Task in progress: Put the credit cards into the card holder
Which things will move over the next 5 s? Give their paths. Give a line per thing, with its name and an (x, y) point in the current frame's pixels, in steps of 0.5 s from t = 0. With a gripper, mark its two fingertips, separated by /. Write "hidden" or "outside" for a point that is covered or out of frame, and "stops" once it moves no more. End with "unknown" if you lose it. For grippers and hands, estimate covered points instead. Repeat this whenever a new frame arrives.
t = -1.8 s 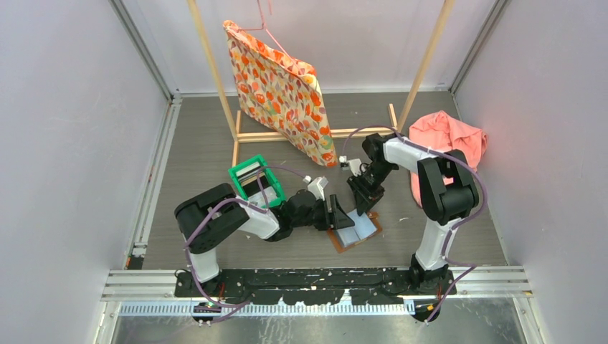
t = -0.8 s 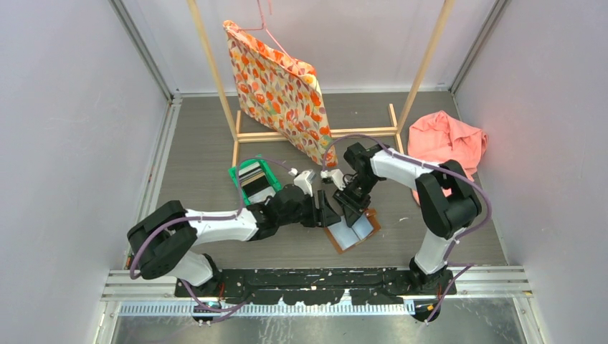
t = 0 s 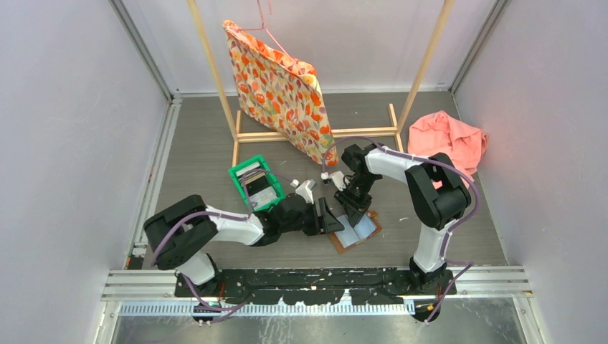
robot's left gripper: (331, 228)/(343, 226) (331, 228)/(343, 226) (334, 229)/(345, 227) (337, 228)/(346, 226) (340, 224)/(347, 222) (342, 224)/(349, 222) (337, 226)/(345, 224) (333, 222)/(342, 220) (335, 224)/(344, 221) (340, 226)/(349, 223) (348, 222)/(356, 219)
robot's right gripper: (352, 225)/(355, 223) (352, 226)/(355, 223) (352, 226)/(355, 223) (351, 227)/(354, 224) (347, 229)/(353, 224) (346, 230)/(353, 224) (347, 227)/(350, 225) (349, 225)/(350, 225) (352, 220)/(352, 220) (352, 219)/(352, 219) (356, 212)/(359, 210)

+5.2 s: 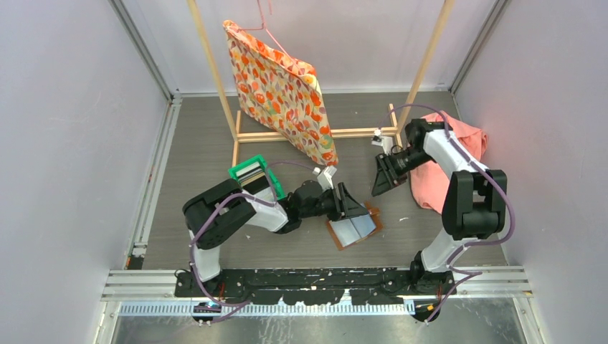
robot's left gripper: (360, 214)/(367, 211) (361, 215)/(368, 212) (353, 212)/(361, 209) (324, 211)/(334, 211) (288, 209)/(306, 211) (285, 219)/(303, 220) (284, 221)/(302, 221) (288, 223)/(306, 223) (290, 223)/(307, 223) (291, 224)/(308, 223) (306, 233)/(319, 231)
robot's right gripper: (372, 195)/(375, 193) (374, 199)/(375, 199) (370, 222)/(370, 221) (365, 228)/(365, 227) (359, 241)/(353, 227) (355, 246)/(346, 226) (352, 241)/(345, 224) (353, 242)/(346, 222) (350, 245)/(342, 222) (349, 242)/(344, 226) (350, 240)/(345, 228)

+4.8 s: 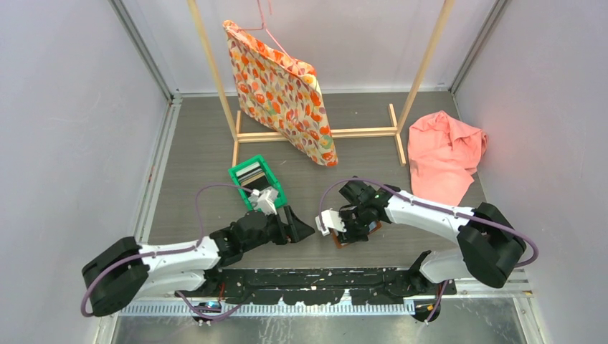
robot's left gripper: (299, 231)/(313, 229) (323, 231)/(334, 228) (335, 228)/(345, 224) (337, 227)/(347, 222) (335, 223)/(342, 216) (333, 218)/(340, 211) (333, 220)/(339, 211) (332, 225)/(338, 215) (337, 221)/(343, 211) stops
robot's right gripper: (350, 242)/(345, 228) (350, 240)/(346, 228) (351, 238)/(347, 228) (351, 237)/(349, 227) (350, 235)/(347, 225) (351, 236)/(348, 227) (350, 235)/(348, 228) (351, 232)/(350, 228) (353, 225)/(353, 225) stops

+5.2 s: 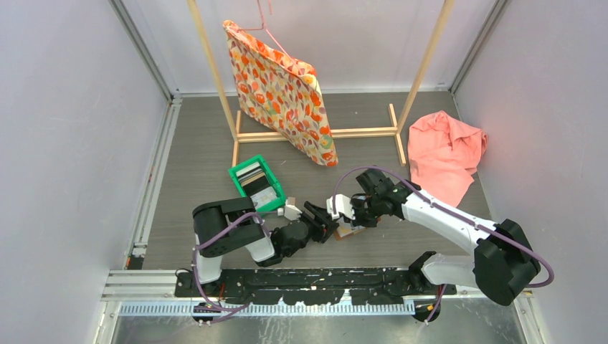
robot's left gripper: (339, 223)/(343, 212) (342, 221)/(345, 211) (352, 214)/(354, 207) (357, 208)/(360, 201) (363, 200)/(366, 194) (355, 192)/(361, 188) (305, 198)/(325, 203) (308, 215)/(324, 218) (327, 224)/(340, 223) (331, 222)/(341, 220) (326, 220)/(335, 218)
robot's right gripper: (352, 224)/(352, 224) (352, 225)/(352, 225) (363, 227)/(361, 216) (364, 225)/(365, 208) (367, 207)/(369, 201) (368, 209)/(368, 208) (372, 211)/(373, 210) (350, 209)/(352, 207) (349, 216)/(354, 213) (346, 215)/(349, 214) (342, 212)/(345, 209)

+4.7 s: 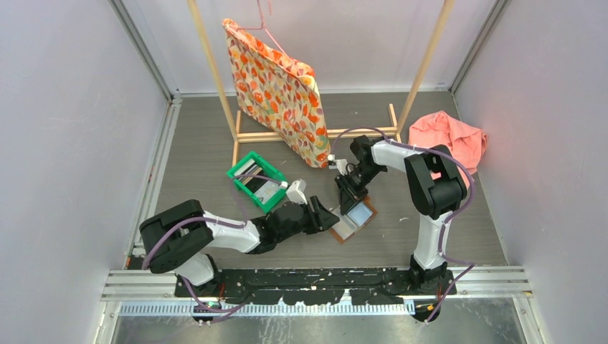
brown card holder with clear sleeves: (351, 220) (351, 220) (350, 219) (349, 219) (347, 219) (346, 218) (340, 216) (339, 215) (343, 216) stops
robot's left gripper: (329, 219)/(338, 217) (326, 221)/(335, 218) (328, 222)/(336, 220) (326, 221)/(333, 218) (324, 222)/(331, 219) (329, 221)/(336, 217) (333, 216)/(333, 215) (339, 205)/(339, 204) (338, 215)/(339, 215) (350, 213)/(356, 210) (355, 207)/(366, 200)
robot's right gripper: (342, 213)/(344, 212) (348, 221)/(349, 208) (353, 237)/(348, 218) (348, 234)/(342, 218) (347, 232)/(344, 220) (347, 232)/(344, 221) (352, 219)/(350, 203) (353, 205)/(355, 201) (357, 200)/(361, 196) (362, 196)/(366, 192) (364, 192)/(368, 189)

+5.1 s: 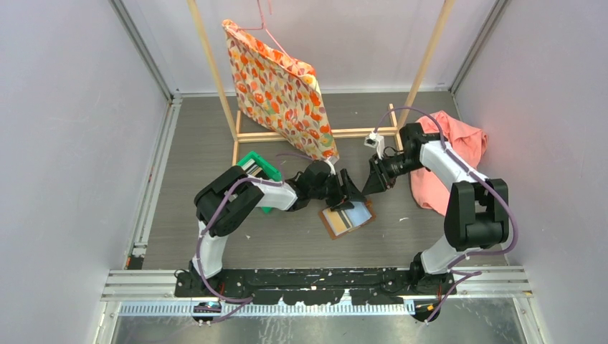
robot's left gripper: (354, 206)/(365, 199) (352, 205)/(363, 198) (343, 199)/(354, 194) (285, 183)/(310, 188) (256, 173)/(276, 185) (250, 175)/(263, 185) (249, 171)/(259, 179) (250, 172)/(259, 180) (252, 172)/(254, 174) (252, 172)/(253, 173) (247, 170)/(257, 180)
robot's right gripper: (363, 193)/(364, 190) (361, 212)/(361, 210) (364, 209)/(364, 208) (359, 209)/(360, 206) stops

